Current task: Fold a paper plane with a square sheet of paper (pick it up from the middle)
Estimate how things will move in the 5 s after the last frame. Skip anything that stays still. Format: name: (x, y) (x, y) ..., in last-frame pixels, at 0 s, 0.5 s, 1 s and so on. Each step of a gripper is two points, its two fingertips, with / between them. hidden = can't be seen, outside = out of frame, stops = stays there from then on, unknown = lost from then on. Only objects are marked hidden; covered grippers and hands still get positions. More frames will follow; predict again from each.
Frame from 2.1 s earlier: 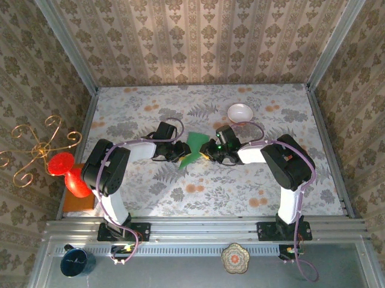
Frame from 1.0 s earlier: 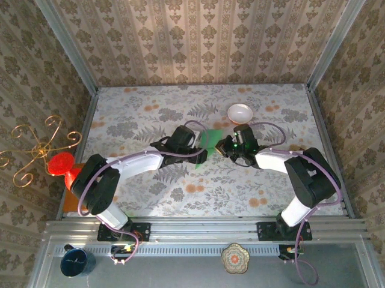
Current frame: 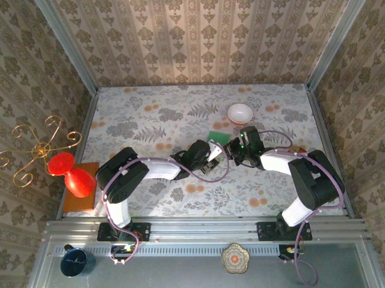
green paper sheet: (217, 146) (217, 146) (215, 148) (214, 149) (213, 150) (212, 150) stops
robot's left gripper: (210, 152)/(216, 159) (210, 154)/(214, 159) (210, 157)/(212, 159) (206, 154)/(207, 154) (208, 155)/(208, 155) (209, 158)/(210, 158) (209, 156)/(209, 156) (209, 155)/(210, 155) (209, 159)/(209, 158) (207, 158)/(211, 157) (204, 159)/(209, 157)
robot's right gripper: (223, 149)/(223, 150) (223, 149)/(224, 151) (229, 144)/(235, 155) (229, 146)/(238, 155) (224, 147)/(233, 154) (219, 148)/(228, 154) (218, 147)/(226, 153) (214, 146)/(223, 150) stops

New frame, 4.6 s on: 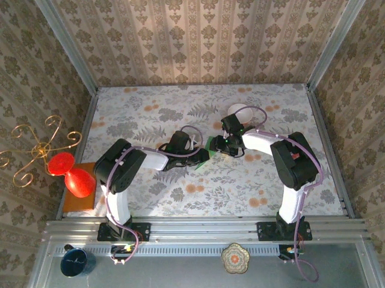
robot's left gripper: (207, 158)/(210, 157) (204, 158)/(209, 156) (197, 159)/(204, 157) (198, 161)/(206, 160) (199, 164)/(203, 164) (199, 164)/(202, 164) (198, 163)/(203, 163) (198, 161)/(202, 160) (198, 164)/(201, 163) (198, 163)/(202, 163) (203, 157)/(208, 157)

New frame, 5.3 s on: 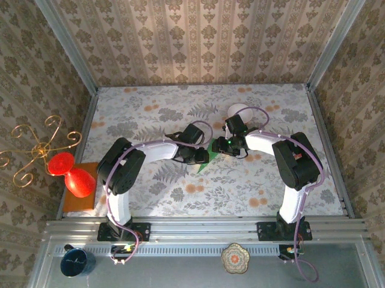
robot's right gripper: (214, 150)/(223, 152) (215, 149)/(224, 151) (216, 151)/(220, 152) (210, 150)/(212, 151) (212, 152)/(214, 153) (212, 154)/(214, 154) (213, 154)/(215, 155) (212, 154)/(215, 154) (212, 154)/(215, 154) (210, 152)/(213, 153) (209, 151)/(212, 152)

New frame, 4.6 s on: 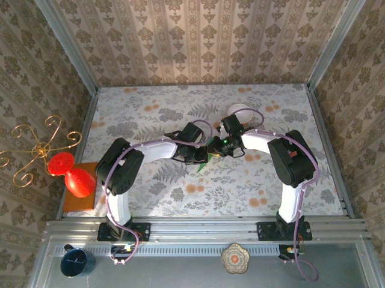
robot's left gripper: (206, 161)/(207, 161) (205, 163)/(205, 163) (205, 163)/(205, 163) (202, 168)/(203, 168) (202, 169)/(203, 169) (203, 170)/(203, 170) (203, 170)/(203, 170) (203, 162)/(203, 162) stops
robot's right gripper: (210, 151)/(213, 152) (209, 151)/(212, 152) (209, 151)/(212, 152) (210, 152)/(213, 153) (210, 153)/(213, 154) (210, 153)/(213, 154) (210, 153)/(213, 154) (210, 153)/(213, 154) (209, 149)/(212, 150) (215, 145)/(225, 147) (213, 149)/(224, 150)

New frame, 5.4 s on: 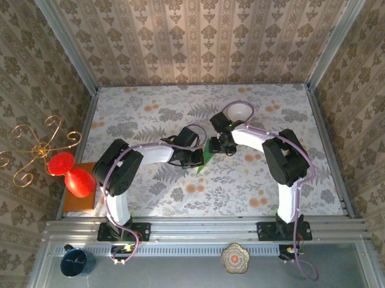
robot's left gripper: (202, 164)/(203, 164) (203, 162)/(204, 162) (204, 161)/(204, 161) (203, 161)/(203, 161) (203, 161)/(203, 161) (203, 161)/(203, 161) (205, 159)/(206, 159) (204, 163)/(205, 163) (201, 168)/(202, 168) (196, 178)/(197, 178) (196, 164)/(197, 164)
robot's right gripper: (215, 150)/(225, 150) (215, 150)/(225, 150) (215, 150)/(225, 150) (219, 147)/(227, 148) (209, 153)/(209, 153) (209, 155)/(209, 155) stops

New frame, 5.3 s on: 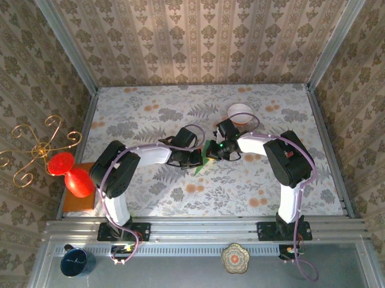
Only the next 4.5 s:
robot's left gripper: (201, 164)/(202, 164) (200, 165)/(200, 165) (200, 165)/(200, 165) (200, 165)/(200, 165) (198, 165)/(198, 165) (175, 152)/(184, 149) (161, 159)/(179, 154) stops
robot's right gripper: (207, 157)/(208, 157) (208, 156)/(208, 156) (213, 150)/(213, 150) (221, 141)/(222, 141) (225, 140)/(227, 141) (213, 148)/(224, 151) (202, 151)/(217, 153) (207, 155)/(217, 157) (213, 159)/(220, 161) (217, 154)/(219, 155)

